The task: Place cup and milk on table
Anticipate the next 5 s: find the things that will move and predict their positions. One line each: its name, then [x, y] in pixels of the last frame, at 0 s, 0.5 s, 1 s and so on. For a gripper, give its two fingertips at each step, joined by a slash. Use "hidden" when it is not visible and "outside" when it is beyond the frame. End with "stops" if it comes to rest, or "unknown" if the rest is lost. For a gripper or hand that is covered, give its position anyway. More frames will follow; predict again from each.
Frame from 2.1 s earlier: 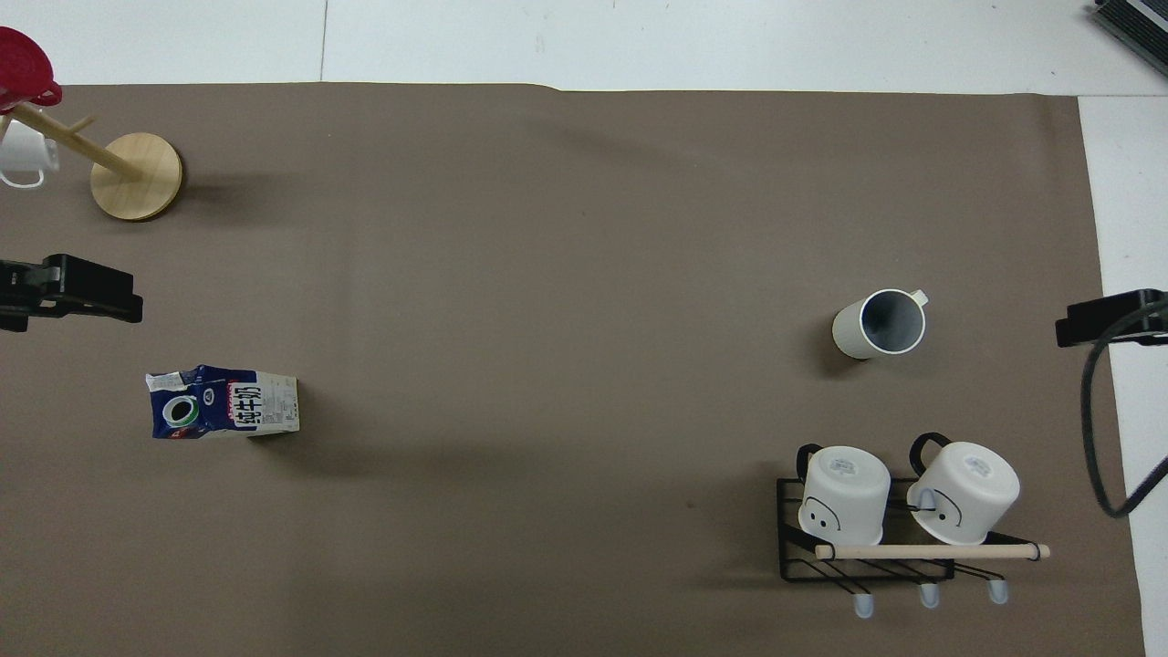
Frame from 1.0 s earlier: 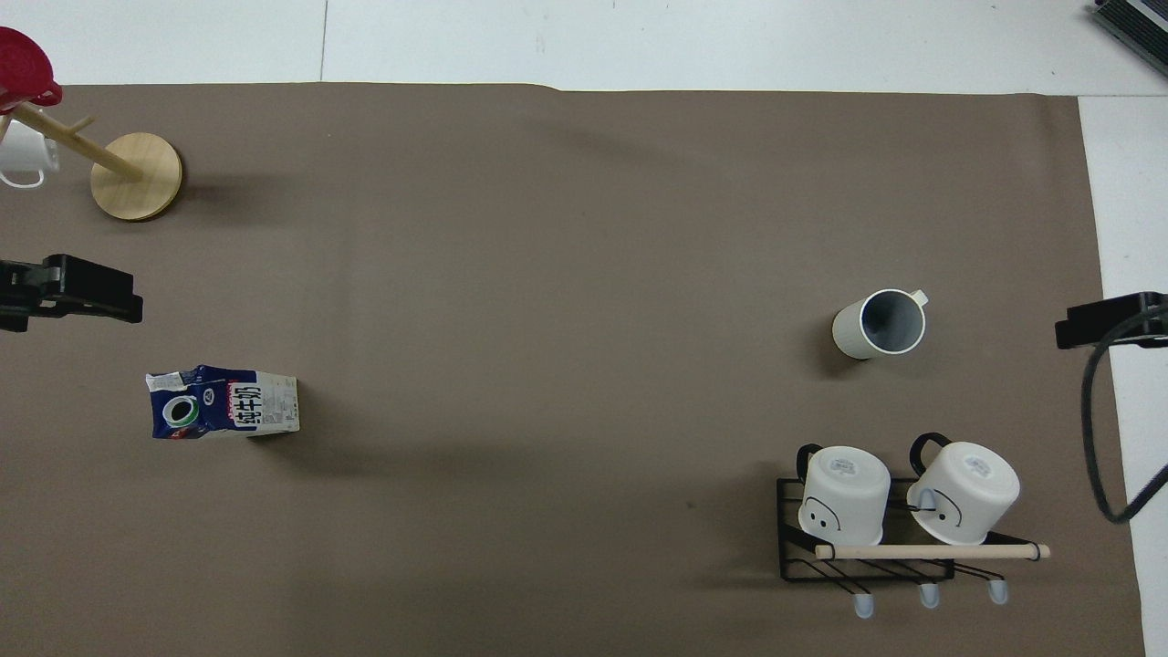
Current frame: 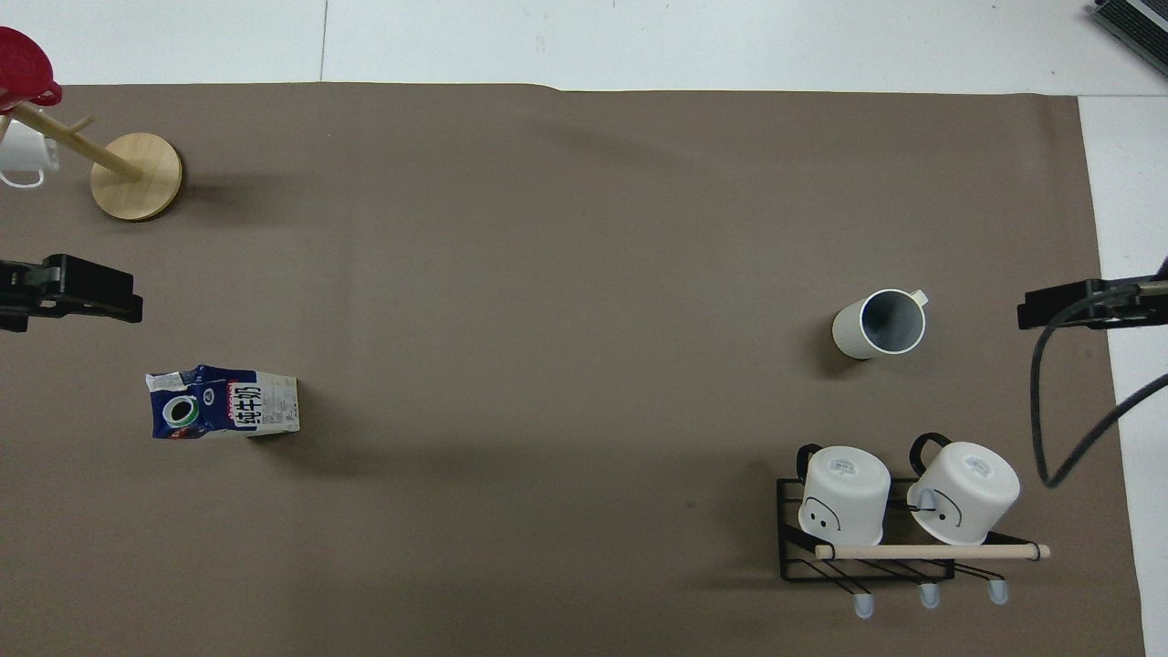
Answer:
white cup with grey inside: [880, 323] [880, 323] [880, 323] [880, 323] [880, 323] [880, 323] [880, 323] [882, 312] [892, 286] [903, 279] hidden
robot's right gripper: [1126, 312]/[1023, 314] [995, 301]/[909, 310] [937, 302]/[863, 309] [905, 310]/[836, 316] [886, 320]/[821, 326] [877, 318]/[818, 320] [848, 317]/[842, 317] [846, 312]/[843, 312] [867, 282]/[864, 282] [870, 276]/[865, 276] [744, 314]/[740, 313]

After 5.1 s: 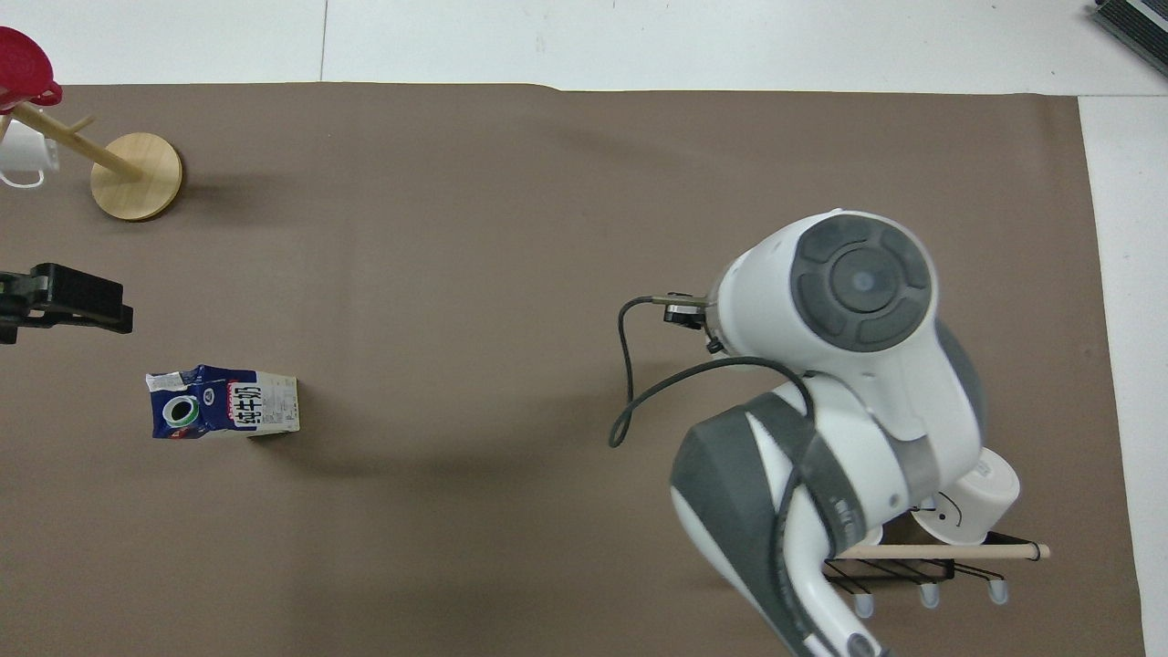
blue and white milk carton: [223, 403] [223, 403] [223, 403] [223, 403] [223, 403] [223, 403] [223, 403] [223, 403] [217, 399] [245, 387] [323, 373]
robot's left gripper: [118, 319]/[8, 330] [98, 319]/outside [99, 319]/outside [100, 319]/outside [100, 321]/outside [182, 366]/[91, 378] [202, 408]/[116, 419] [228, 411]/[150, 418] [214, 408]/[167, 411] [220, 378]/[182, 382] [325, 364]/[288, 370]
robot's right gripper: [714, 323]/[710, 322] [601, 353]/[597, 352] [530, 376]/[526, 375] [520, 367]/[517, 366] [519, 365]/[516, 364] [535, 369]/[504, 360] [555, 347]/[488, 324] [593, 338]/[518, 313] [722, 336]/[635, 322] [919, 334]/[821, 325] [1031, 319]/[930, 308]

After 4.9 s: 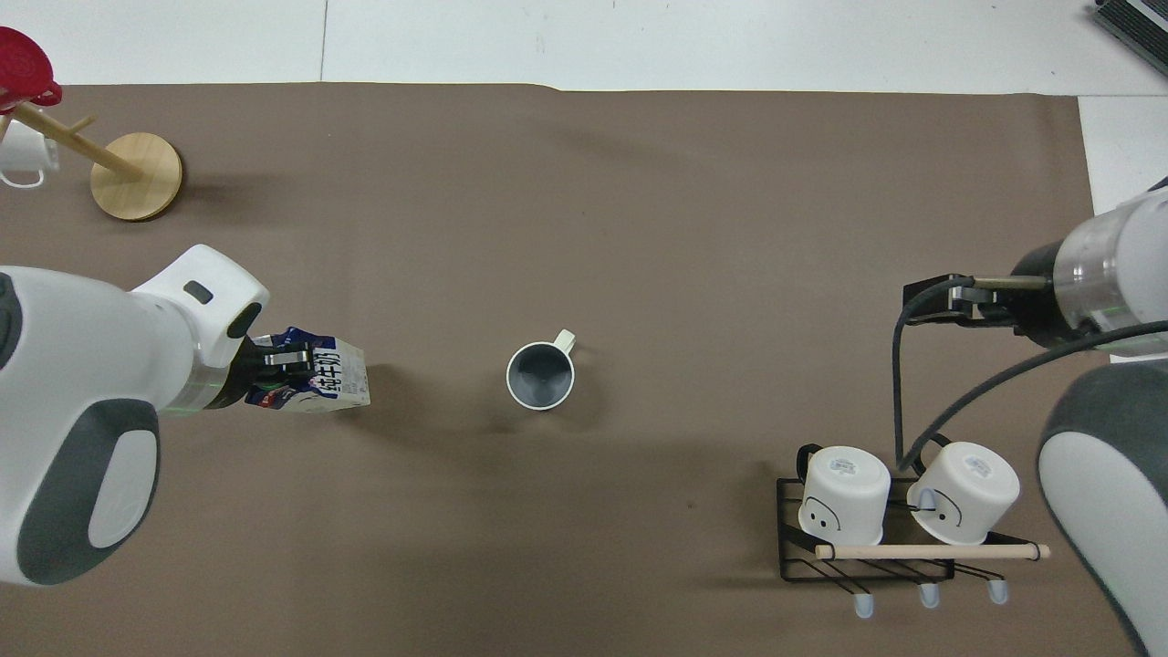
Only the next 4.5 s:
blue and white milk carton: [303, 372] [373, 376] [418, 377] [443, 376] [452, 374] stops
robot's left gripper: [299, 366]/[262, 372] [369, 371]/[332, 377] [421, 374]/[384, 380] [444, 371]/[409, 377] [453, 368]/[419, 375] [470, 362]/[398, 377] [426, 381]/[332, 400] [239, 389]/[134, 399] [125, 393]/[21, 395] [119, 392]/[11, 393]
robot's right gripper: [1011, 322]/[911, 313] [1086, 304]/[979, 289] [1151, 313]/[1041, 294] [1148, 310]/[1038, 301] [1141, 323]/[1032, 320] [1142, 320]/[1033, 319] [1146, 319]/[1037, 318] [1146, 320]/[1037, 317] [1135, 321]/[1029, 318] [1131, 323]/[1026, 320]

